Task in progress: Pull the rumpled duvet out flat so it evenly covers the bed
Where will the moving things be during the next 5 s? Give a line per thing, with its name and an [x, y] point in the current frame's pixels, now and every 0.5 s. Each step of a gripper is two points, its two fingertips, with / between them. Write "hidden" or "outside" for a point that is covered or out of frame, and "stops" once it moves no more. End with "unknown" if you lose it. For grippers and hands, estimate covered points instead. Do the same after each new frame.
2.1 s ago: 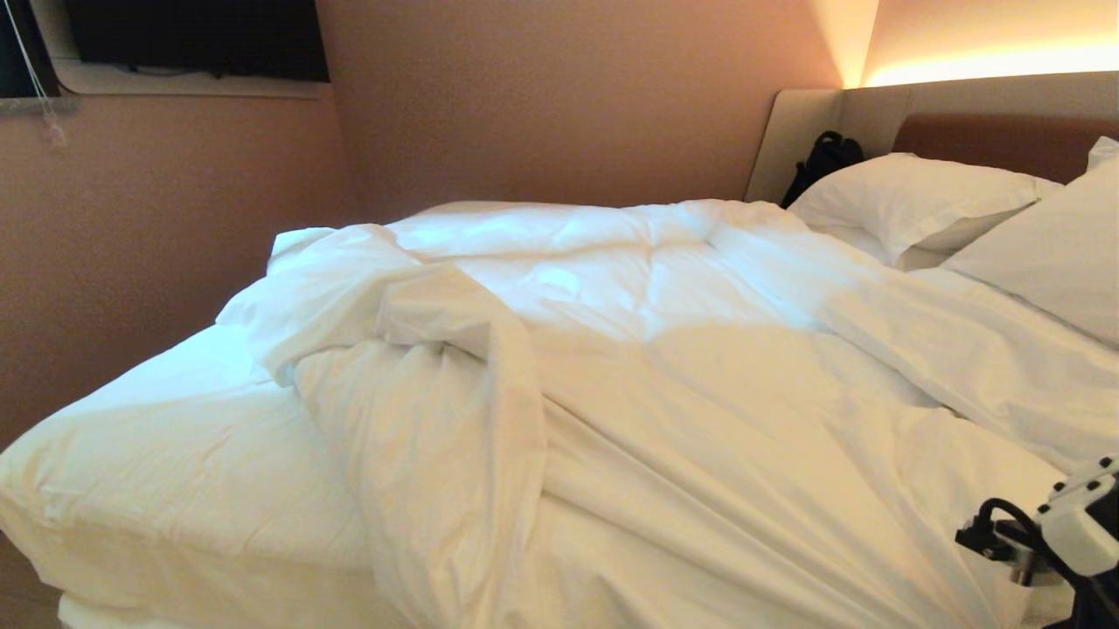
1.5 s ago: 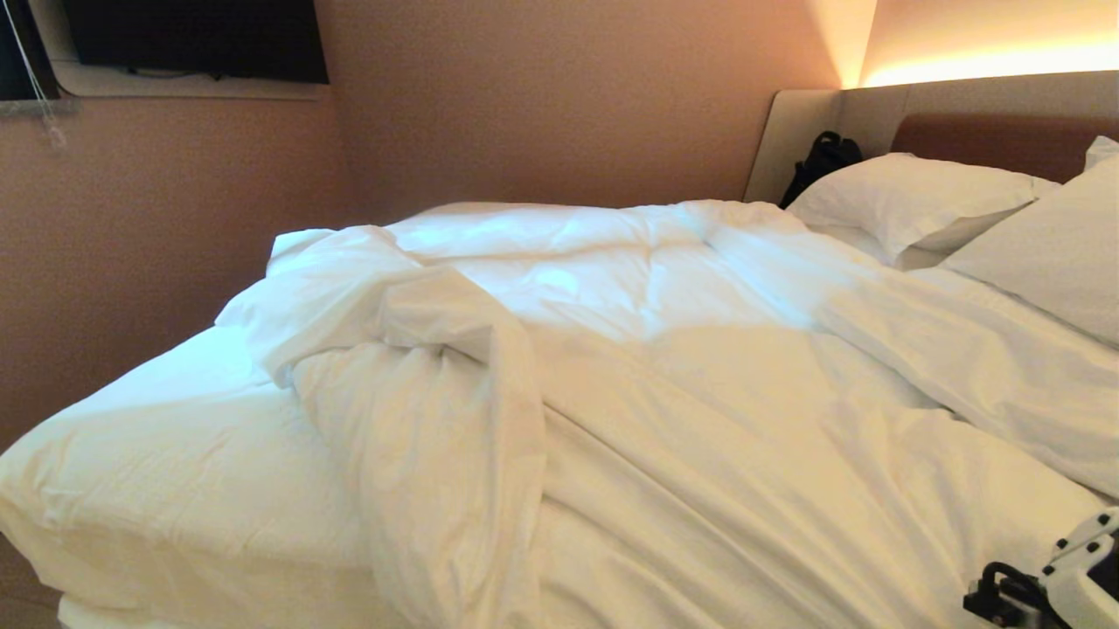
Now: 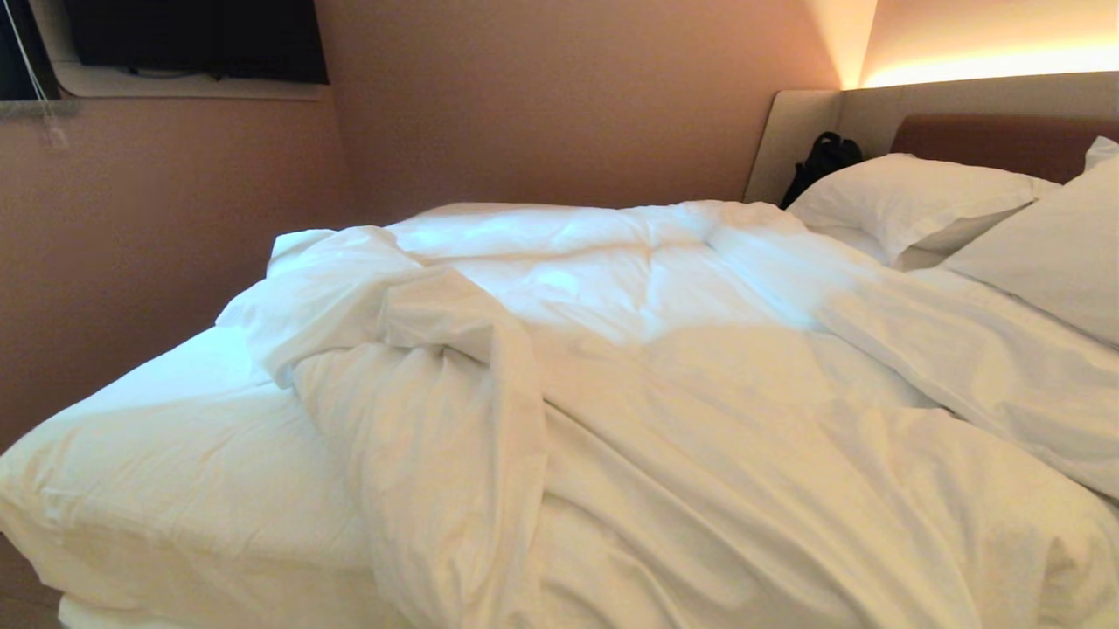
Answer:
white duvet: [699, 411] [699, 411] [699, 411] [699, 411] [699, 411] [708, 404] [717, 390] [724, 370] [720, 356] stops

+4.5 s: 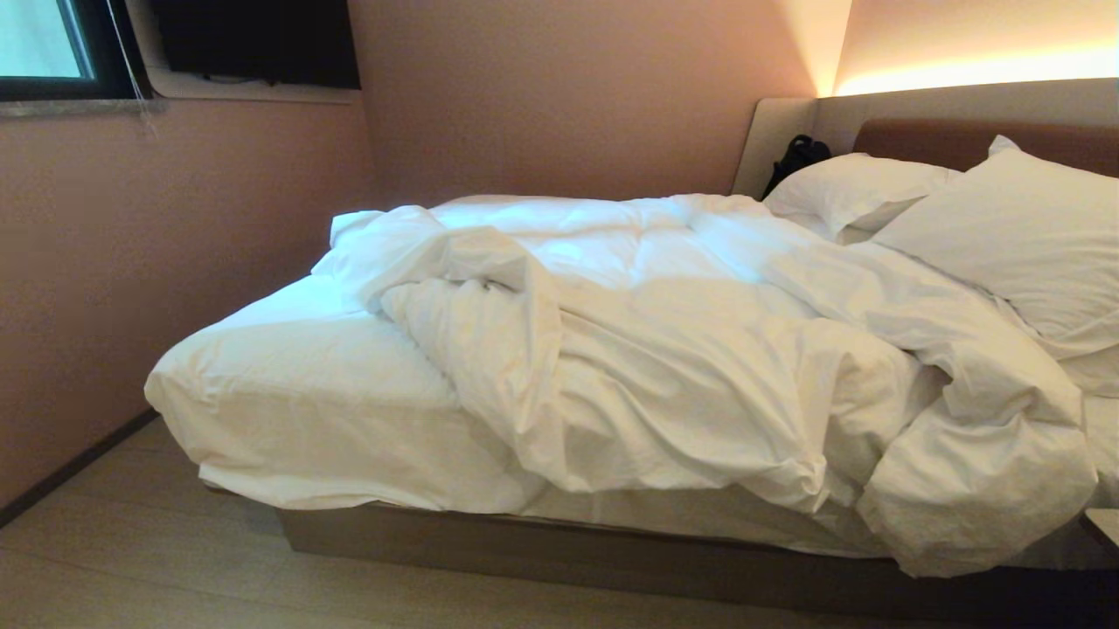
robot's right gripper: outside outside outside outside [1052, 268]/[1053, 268] [1033, 325]/[1070, 333] [934, 321]/[1014, 327] [904, 318]/[1001, 308] [902, 340]/[1003, 324] [900, 353]/[998, 335] [909, 349]/[1006, 330]

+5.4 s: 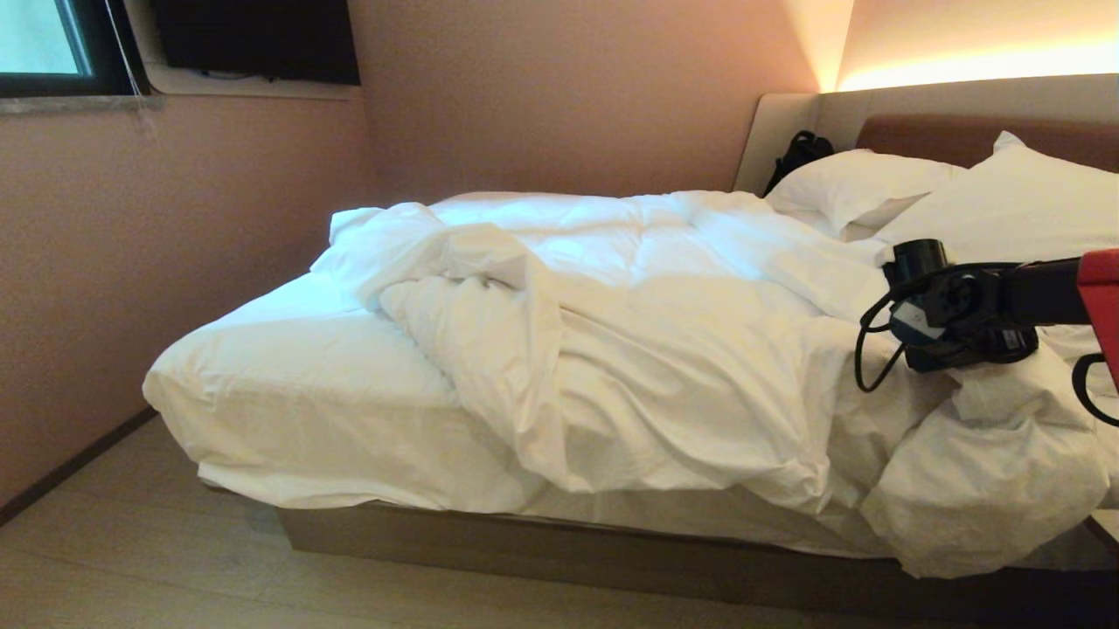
white duvet: [720, 356] [720, 356] [718, 356] [711, 356] [704, 358] [697, 360] stops
robot's right gripper: [921, 353]/[1017, 333] [944, 342]/[998, 332] [971, 327]/[973, 326] [946, 265]/[949, 264] [886, 232]/[888, 231] [806, 308]/[808, 307] [767, 370]/[783, 368] [742, 383]/[803, 380] [785, 368]/[883, 368] [1043, 450]/[1108, 468] [1048, 502]/[1049, 502]

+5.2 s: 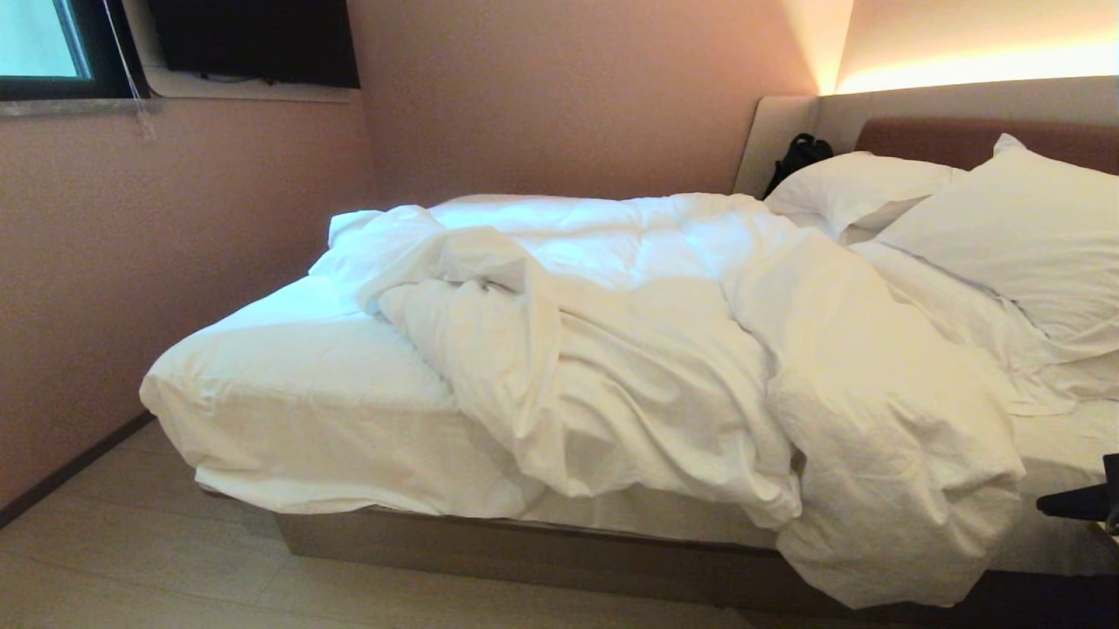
white duvet: [692, 363] [692, 363] [692, 363] [692, 363] [692, 363] [692, 363] [691, 363] [689, 363] [689, 363] [707, 370] [733, 376]
robot's right gripper: [1031, 504]/[1031, 504] [1026, 519]/[1026, 519] [1040, 502]/[1041, 502] [1009, 513]/[1034, 515] [974, 520]/[1010, 520] [943, 527]/[982, 523] [913, 520]/[951, 508] [900, 507]/[930, 497] [915, 505]/[915, 505] [983, 527]/[983, 527] [1117, 514]/[1117, 514]

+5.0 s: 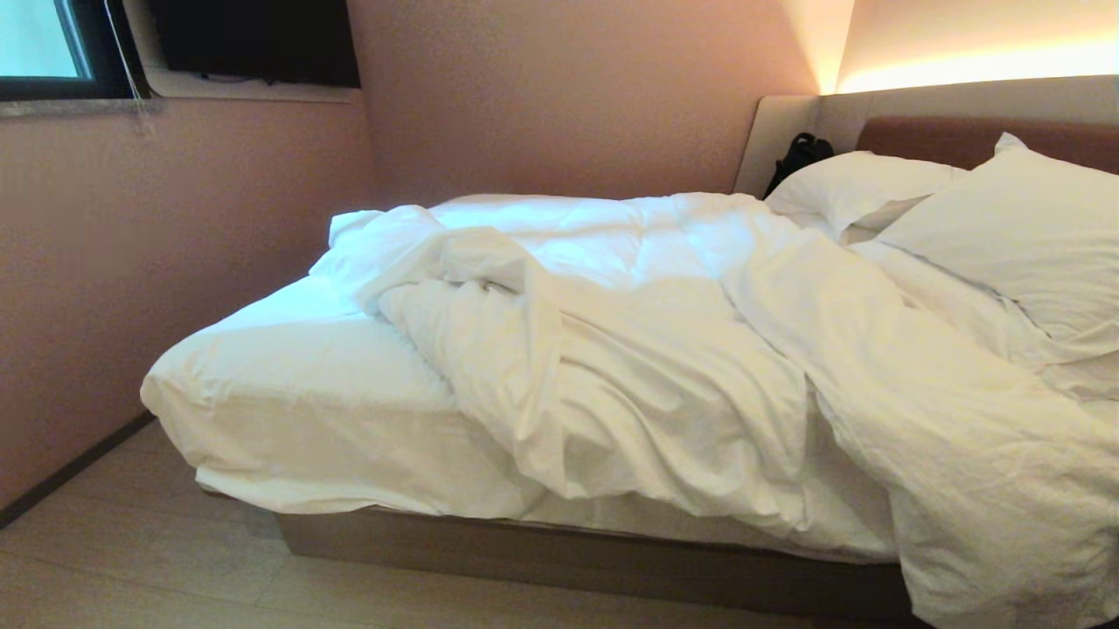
robot's right gripper: [1117, 514]/[1117, 514] [1106, 546]/[1106, 546] [1089, 563]/[1099, 569] [1091, 548]/outside [1041, 460]/[1077, 471] [874, 435]/[907, 429] [761, 483]/[830, 481] [834, 505]/[865, 505] [856, 522]/[857, 522] [805, 515]/[855, 515] [782, 502]/[854, 506]

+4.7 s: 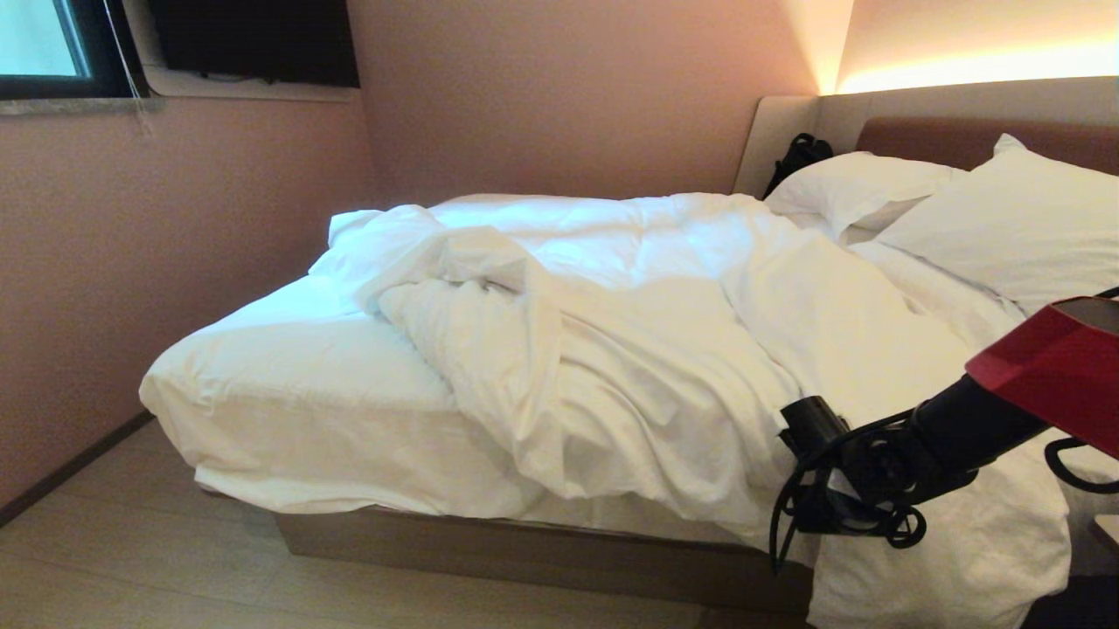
robot's right gripper: [792, 512]/[857, 513] [776, 496]/[851, 505] [782, 515]/[866, 528] [804, 521]/[845, 528] [827, 526]/[828, 526] [831, 538]/[831, 538] [840, 529]/[841, 529] [803, 515]/[853, 519] [789, 520]/[859, 525] [794, 519]/[870, 526] [804, 515]/[883, 524]

